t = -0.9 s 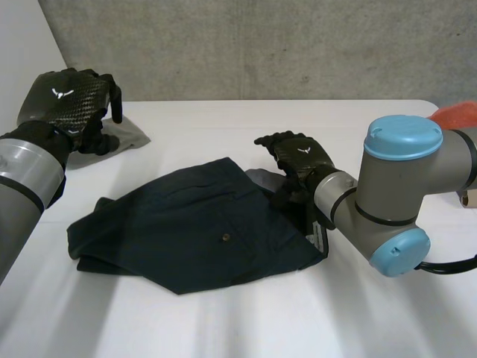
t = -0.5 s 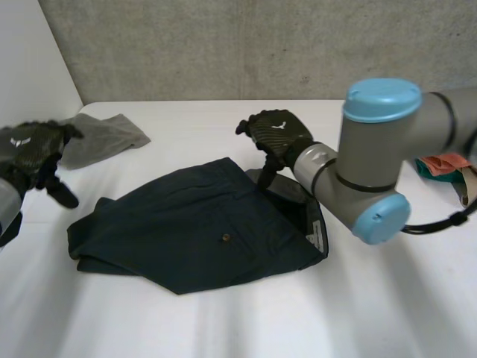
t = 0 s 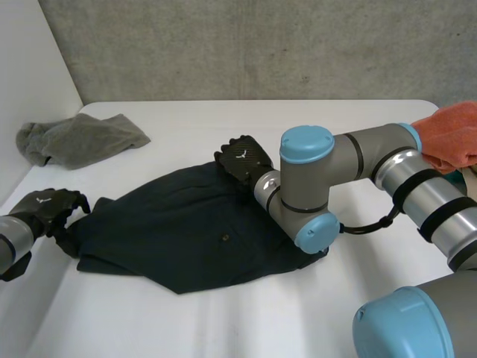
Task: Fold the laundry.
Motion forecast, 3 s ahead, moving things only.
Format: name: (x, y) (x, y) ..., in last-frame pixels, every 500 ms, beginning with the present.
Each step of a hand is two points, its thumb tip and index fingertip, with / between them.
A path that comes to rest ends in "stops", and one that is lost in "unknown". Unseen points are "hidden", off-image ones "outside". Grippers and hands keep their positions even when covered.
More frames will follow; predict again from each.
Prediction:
dark navy shorts: (205, 227) (217, 210) (229, 192) (240, 183) (252, 176) (252, 174) (250, 186)
left black-gloved robot hand: (76, 254)/(88, 212) (104, 195)/(115, 166) (133, 137)/(142, 121) (148, 159)/(156, 145) (159, 202)/(167, 186) (154, 194)/(162, 177) (154, 240)/(165, 220)
right black-gloved robot hand: (240, 199)/(219, 164) (275, 171)/(259, 147) (310, 144)/(300, 130) (318, 165)/(309, 151) (320, 200)/(310, 181) (303, 213)/(294, 195) (328, 231)/(319, 213)

